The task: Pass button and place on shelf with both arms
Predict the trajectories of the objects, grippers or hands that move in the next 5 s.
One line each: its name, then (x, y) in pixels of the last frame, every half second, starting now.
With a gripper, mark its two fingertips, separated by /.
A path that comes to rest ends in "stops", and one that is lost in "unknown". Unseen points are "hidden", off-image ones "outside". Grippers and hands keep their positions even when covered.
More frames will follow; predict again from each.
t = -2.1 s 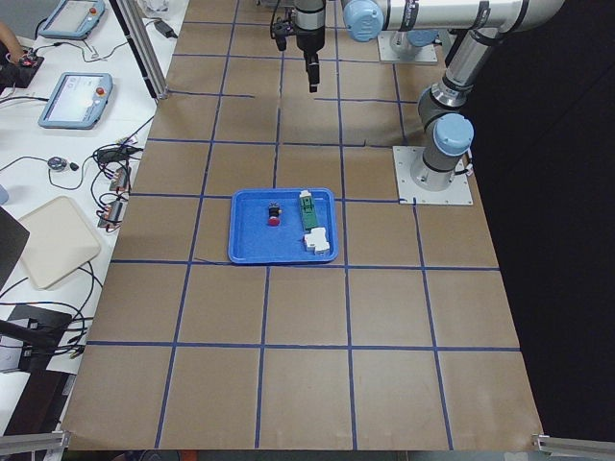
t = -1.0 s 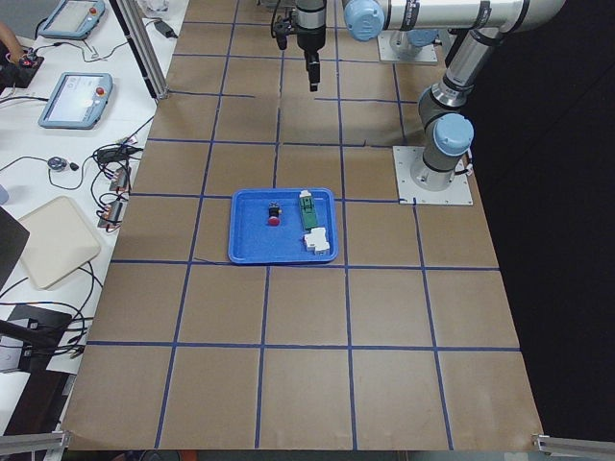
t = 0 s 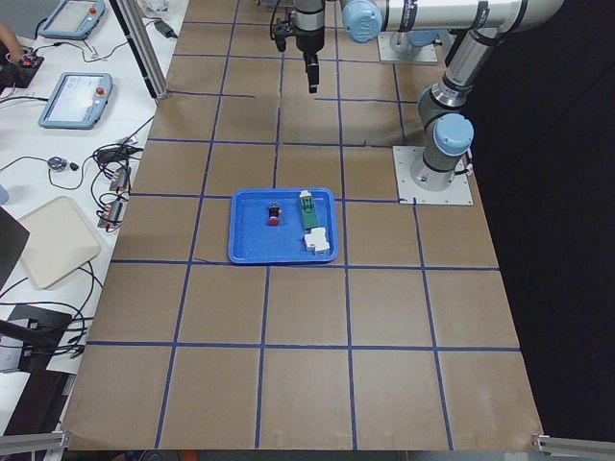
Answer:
robot's left gripper: (313, 95)/(309, 77) (312, 96)/(307, 78) (307, 108)/(297, 90) (306, 155)/(281, 139) (300, 192)/(271, 183) (286, 204)/(257, 201) (281, 213)/(253, 212) (284, 216)/(257, 217) (285, 218)/(258, 219) (285, 219)/(259, 220) (281, 220)/(264, 221)

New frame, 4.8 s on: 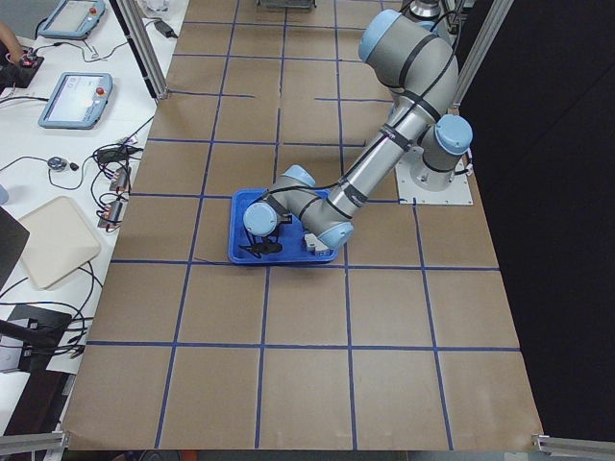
robot's left gripper: (283, 220)/(261, 221) (279, 220)/(267, 220) (278, 217)/(266, 217) (269, 187)/(257, 188) (266, 124)/(254, 124) (277, 73)/(266, 74) (290, 46)/(279, 47) (300, 26)/(289, 27) (302, 18)/(291, 18) stops
robot's right gripper: outside outside outside outside outside outside outside outside outside stops

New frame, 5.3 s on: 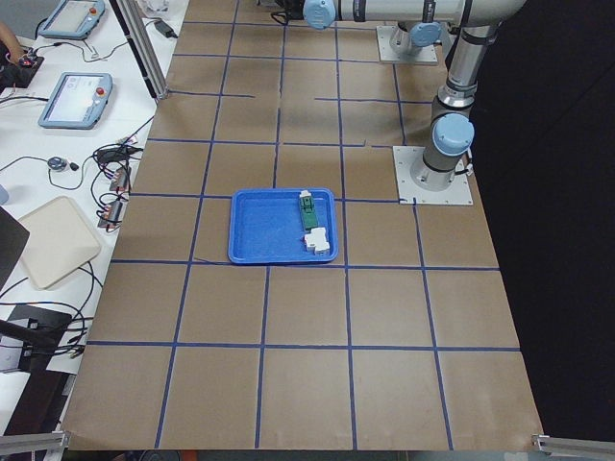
robot's left gripper: (303, 14)/(292, 15) (303, 14)/(292, 14) (304, 14)/(292, 14) (304, 14)/(292, 14) (306, 13)/(288, 14) (308, 15)/(284, 16) (294, 47)/(269, 40) (289, 85)/(269, 69) (295, 82)/(289, 60) (308, 94)/(306, 75) (312, 87)/(312, 68)
robot's right gripper: (313, 3)/(289, 3) (312, 5)/(289, 5) (307, 7)/(291, 6) (304, 8)/(293, 7) (304, 9)/(293, 8) (303, 8)/(292, 8) outside outside outside outside outside

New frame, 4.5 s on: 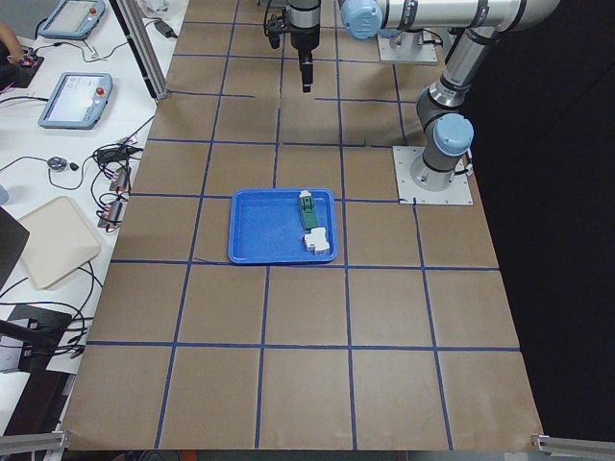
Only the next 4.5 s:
robot's left gripper: (308, 94)/(306, 76) (312, 87)/(312, 68) stops

